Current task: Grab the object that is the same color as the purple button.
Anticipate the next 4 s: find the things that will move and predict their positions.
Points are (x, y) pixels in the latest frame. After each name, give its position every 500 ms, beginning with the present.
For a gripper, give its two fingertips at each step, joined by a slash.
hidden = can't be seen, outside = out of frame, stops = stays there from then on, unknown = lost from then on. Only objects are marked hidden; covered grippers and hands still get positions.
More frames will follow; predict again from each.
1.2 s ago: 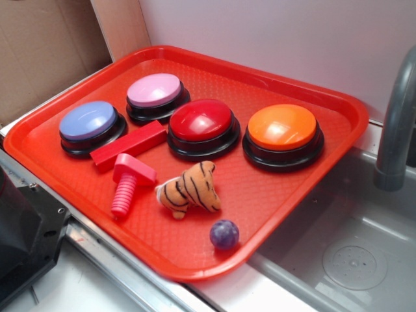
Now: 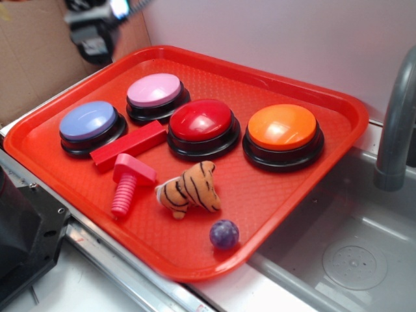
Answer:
purple marbled ball: (224, 235) (224, 235) (224, 235) (224, 235) (224, 235) (226, 235) (230, 232) (222, 208) (202, 117)
robot's right gripper: (137, 27)/(122, 60) (216, 62)/(182, 105) (256, 154)/(216, 198) (255, 203)/(207, 247) (254, 221)/(206, 264) (266, 229)/(218, 269) (261, 239)/(229, 265) (249, 218)/(223, 245) (227, 117)/(213, 143)

